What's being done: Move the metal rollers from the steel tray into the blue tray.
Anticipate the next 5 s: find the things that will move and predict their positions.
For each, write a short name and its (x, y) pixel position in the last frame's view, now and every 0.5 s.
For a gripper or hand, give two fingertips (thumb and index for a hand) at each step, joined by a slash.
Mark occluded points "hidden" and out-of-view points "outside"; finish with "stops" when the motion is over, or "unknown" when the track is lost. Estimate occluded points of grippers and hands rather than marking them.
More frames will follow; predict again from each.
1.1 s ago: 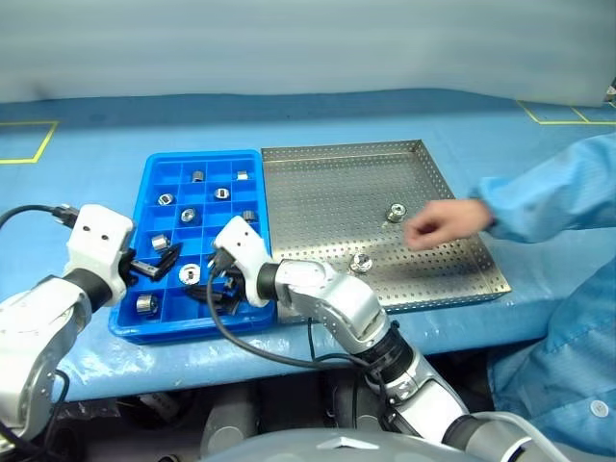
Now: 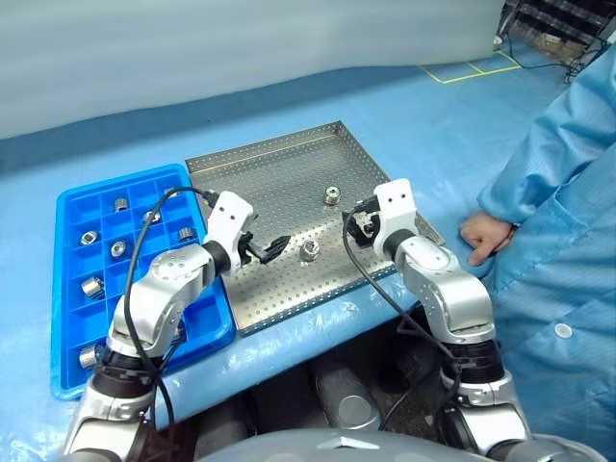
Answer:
shiny metal roller: (309, 250) (316, 250) (324, 250) (306, 247) (251, 240) (237, 249) (249, 269) (243, 271) hidden hidden hidden
shiny metal roller: (332, 195) (340, 197) (350, 199) (360, 201) (373, 204) (386, 208) (398, 212) hidden (349, 199) (339, 196) (341, 197)
left gripper: (291, 236)/(288, 241) (287, 235)/(285, 240) (277, 237)/(275, 242) (251, 234)/(248, 240) (206, 233)/(203, 239) (186, 237)/(183, 242) (183, 243)/(181, 248) (251, 211)/(248, 218) (311, 203)/(309, 209) (303, 214)/(301, 221) (289, 222)/(287, 229)
right gripper: (342, 213)/(361, 205) (331, 227)/(351, 219) (319, 245)/(339, 237) (292, 248)/(312, 241) (237, 246)/(256, 233) (216, 252)/(238, 237) (218, 266)/(245, 249) (287, 221)/(310, 211) (336, 210)/(358, 202) (329, 201)/(353, 193) (324, 197)/(349, 191)
human hand: (472, 263)/(475, 244) (480, 269)/(484, 251) (490, 276)/(495, 259) (500, 284)/(506, 267) (513, 296)/(521, 279) (526, 308)/(535, 291) (537, 320)/(547, 303) (528, 310)/(536, 294) (498, 283)/(505, 266) (478, 267)/(483, 249) (485, 270)/(490, 252)

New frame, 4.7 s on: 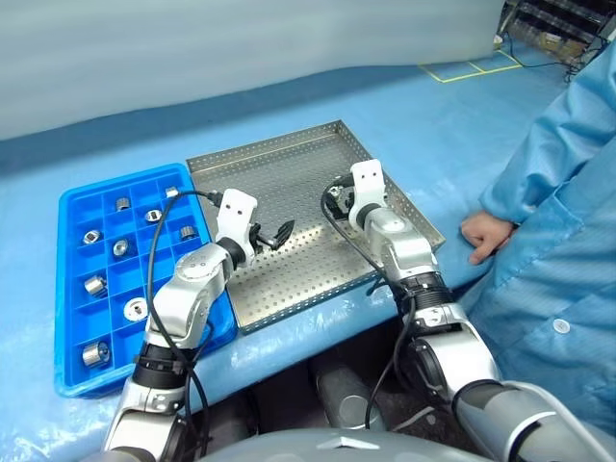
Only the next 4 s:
shiny metal roller: hidden hidden hidden hidden (258, 264) (256, 264) (259, 263) (255, 265) (243, 268)
shiny metal roller: (334, 194) (346, 199) (331, 196) (270, 206) (235, 218) (233, 222) (231, 237) (232, 239) hidden
left gripper: (295, 219)/(293, 226) (285, 224)/(283, 231) (273, 229)/(271, 236) (219, 244)/(217, 251) (192, 252)/(190, 259) (201, 248)/(199, 254) (212, 245)/(210, 252) (254, 231)/(252, 239) (275, 229)/(272, 237)
right gripper: (323, 194)/(347, 188) (324, 198)/(350, 193) (320, 199)/(339, 193) (260, 213)/(278, 203) (227, 227)/(244, 214) (224, 230)/(242, 216) (227, 231)/(249, 212) (291, 218)/(314, 191) (329, 235)/(354, 203)
human hand: (473, 262)/(476, 244) (493, 275)/(500, 258) (497, 279)/(502, 262) (526, 307)/(535, 290) (550, 330)/(562, 321) (566, 346)/(586, 368) outside outside outside

